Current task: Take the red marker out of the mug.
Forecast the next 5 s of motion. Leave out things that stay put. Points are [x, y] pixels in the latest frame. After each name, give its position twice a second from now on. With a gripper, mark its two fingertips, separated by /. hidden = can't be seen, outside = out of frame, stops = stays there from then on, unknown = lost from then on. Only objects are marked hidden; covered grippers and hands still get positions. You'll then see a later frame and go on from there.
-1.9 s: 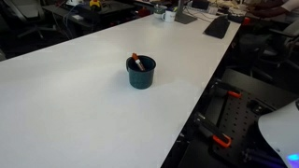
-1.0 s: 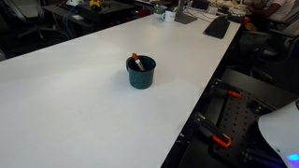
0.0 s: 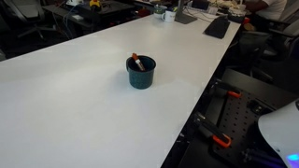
gripper: outside outside outside outside/[144, 2] [159, 3]/[144, 16] [158, 12]/[144, 25] [156, 23]/[145, 36] [151, 32]/[141, 45] [148, 38]/[138, 51] [146, 47]/[137, 59] [142, 52]/[135, 63]

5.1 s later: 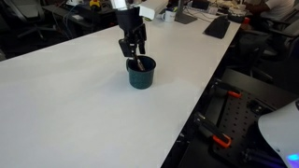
red marker: [141, 67] [144, 64] [146, 63] [144, 54] [140, 41] [140, 26] [147, 21] [152, 24] [154, 36] [160, 46] [162, 50]
gripper: [142, 54]/[135, 63] [140, 56]/[138, 59] [141, 55]/[139, 58] [140, 50]/[138, 53] [133, 30]/[131, 33] [132, 14]/[130, 16] [142, 10]/[140, 13] [147, 16]/[145, 18] [149, 30]/[148, 32] [155, 39]/[153, 41] [157, 44]/[156, 46]

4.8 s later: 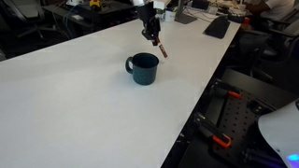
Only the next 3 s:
red marker: [162, 49] [163, 52] [164, 53] [164, 54] [163, 56] [163, 58] [165, 55]

